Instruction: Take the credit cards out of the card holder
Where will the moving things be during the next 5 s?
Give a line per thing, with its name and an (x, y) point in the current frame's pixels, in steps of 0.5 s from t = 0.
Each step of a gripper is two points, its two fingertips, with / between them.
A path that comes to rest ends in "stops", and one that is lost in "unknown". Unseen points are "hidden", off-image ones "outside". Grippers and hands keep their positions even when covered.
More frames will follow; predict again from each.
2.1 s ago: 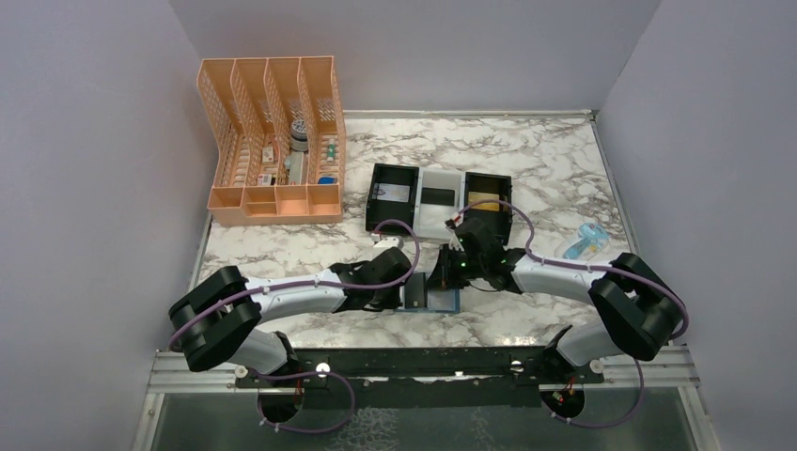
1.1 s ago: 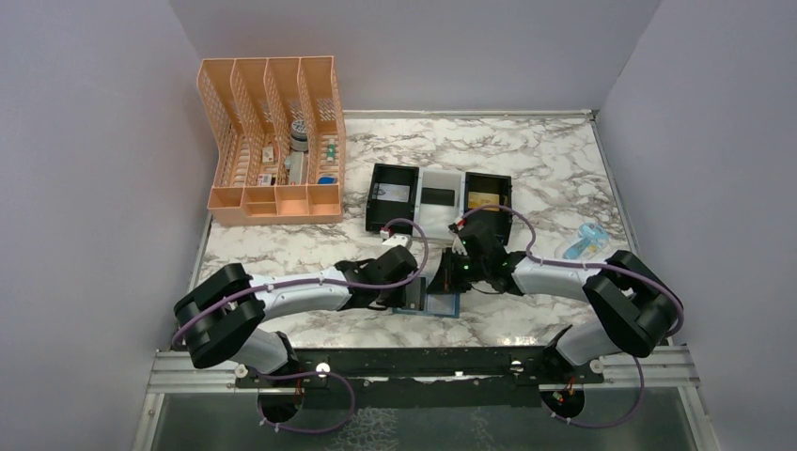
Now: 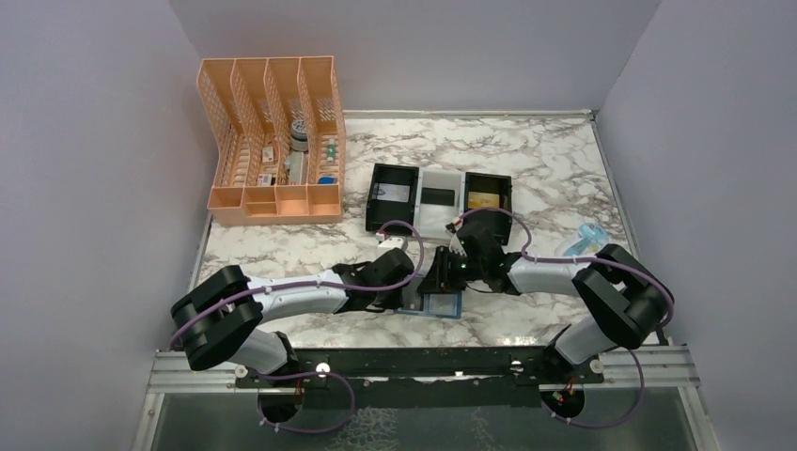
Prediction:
black credit card: (415, 293) (415, 293) (415, 294) (415, 294) (417, 295) (417, 295) (419, 295) (425, 296) (428, 297) stops
robot's right gripper: (419, 288)/(426, 289) (418, 290)/(426, 291) (420, 290)/(421, 290) (427, 289)/(428, 289) (427, 290)/(433, 291) (421, 290)/(429, 289) (425, 288)/(426, 288) (433, 290)/(433, 290) (443, 291)/(444, 291) stops

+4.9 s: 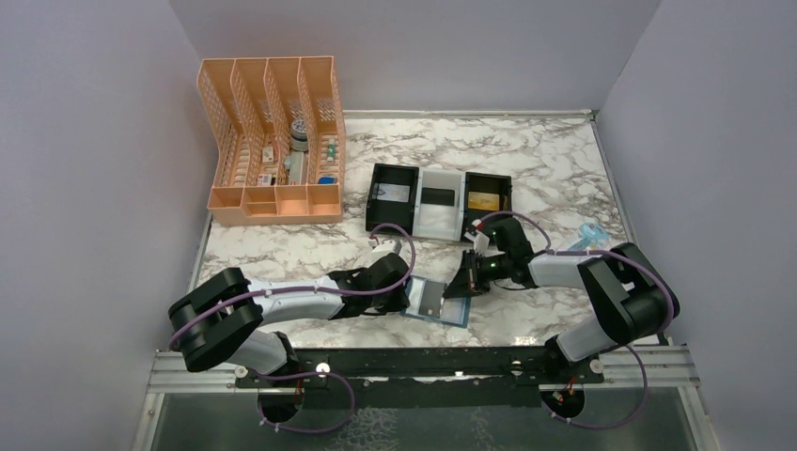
black credit card: (432, 299) (434, 300) (429, 298) (425, 297) (425, 296) (426, 295) (428, 295) (431, 294) (435, 290) (444, 265) (449, 220)
silver credit card: (452, 304) (451, 305) (447, 301) (444, 300) (444, 299) (443, 298) stops
robot's left gripper: (408, 303)/(408, 303) (407, 304)/(407, 304) (400, 301)/(408, 301) (416, 301)/(416, 301) (410, 303)/(410, 303) (411, 303)/(411, 303) (411, 303)/(411, 303) (411, 303)/(411, 303) (402, 304)/(402, 304) (392, 300)/(393, 300) (379, 300)/(395, 301)
robot's right gripper: (444, 294)/(445, 295) (446, 296)/(447, 296) (436, 294)/(437, 294) (432, 288)/(433, 288) (434, 287)/(436, 287) (431, 293)/(433, 294) (433, 293)/(435, 294) (427, 293)/(429, 294) (435, 288)/(436, 288) (444, 267)/(445, 267) (455, 211)/(457, 211)

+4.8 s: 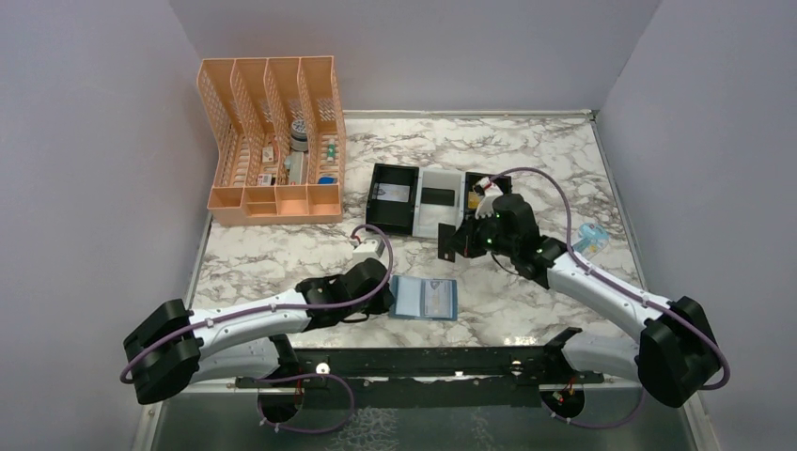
black credit card: (446, 242) (453, 187) hidden hidden hidden (432, 202) (433, 200) (432, 197) (432, 196) (432, 196) hidden
robot's left gripper: (390, 299)/(393, 299) (368, 286)/(396, 287) (349, 286)/(382, 283) stops
robot's right gripper: (446, 241)/(448, 241) (454, 189)/(456, 188) (449, 192)/(450, 191) (445, 189)/(446, 187) (440, 191)/(441, 189) (432, 200)/(437, 188) (428, 191)/(431, 189) (428, 212)/(430, 211) (430, 211)/(431, 211) (433, 211)/(435, 210) (438, 203)/(439, 202)

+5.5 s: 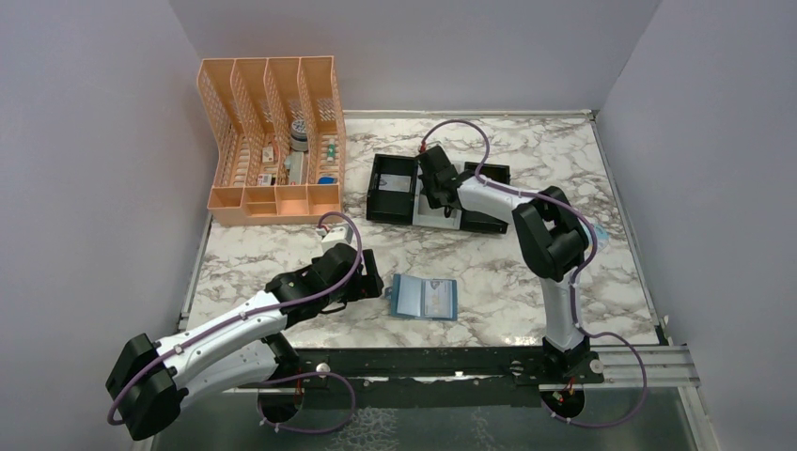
robot's left gripper: (348, 287)/(382, 283) (348, 287)/(382, 283) (351, 282)/(385, 279) (351, 281)/(385, 278) (351, 281)/(385, 278) (351, 279)/(384, 275) (351, 279)/(384, 276) (355, 279)/(388, 276) (381, 278)/(410, 281) (413, 287)/(436, 290) (419, 289)/(439, 291)
robot's right gripper: (438, 199)/(440, 199) (434, 193)/(436, 193) (437, 192)/(439, 191) (439, 188)/(441, 187) (424, 175)/(433, 173) (425, 201)/(435, 198) (428, 215)/(436, 213) (434, 214)/(444, 211) (446, 273)/(455, 273) (444, 285)/(447, 285) (445, 293)/(447, 294)

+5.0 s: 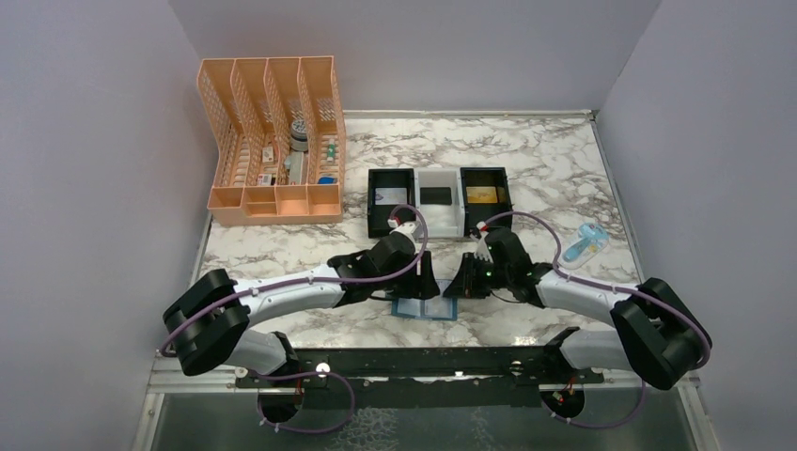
robot's left gripper: (419, 289)/(439, 291) (419, 299)/(429, 300) (420, 303)/(426, 303) (422, 303)/(422, 303) stops

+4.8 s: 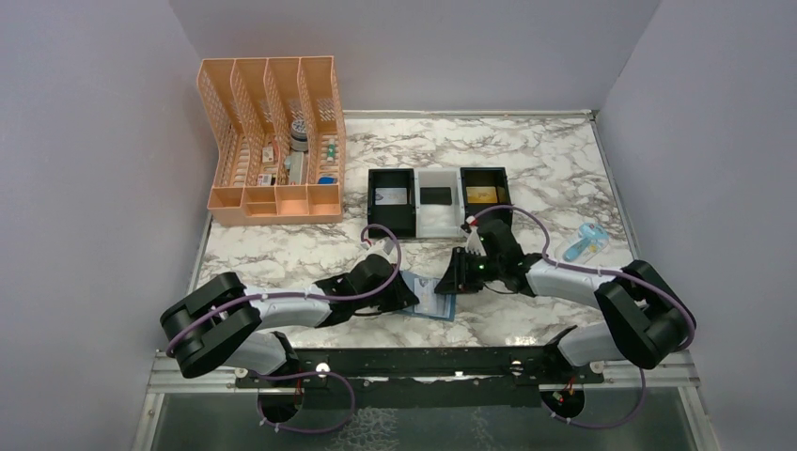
silver credit card: (426, 297) (426, 297) (426, 297) (426, 296) (424, 295) (423, 295) (415, 292) (405, 281) (398, 268) stops
robot's left gripper: (416, 300)/(418, 299) (414, 294)/(419, 293) (418, 295)/(423, 294) (423, 292)/(423, 292) (421, 292)/(421, 292) (419, 294)/(421, 293) (413, 291)/(413, 291) (404, 280)/(404, 280) (388, 268)/(388, 268) (395, 265)/(395, 265) (396, 263)/(396, 263)
robot's right gripper: (436, 290)/(442, 291) (438, 288)/(442, 289) (436, 287)/(441, 287) (435, 287)/(440, 288) (430, 289)/(435, 288) (430, 292)/(435, 293) (431, 291)/(436, 291) (422, 279)/(432, 279) (420, 268)/(428, 266) (410, 261)/(410, 258) (408, 264)/(407, 262)

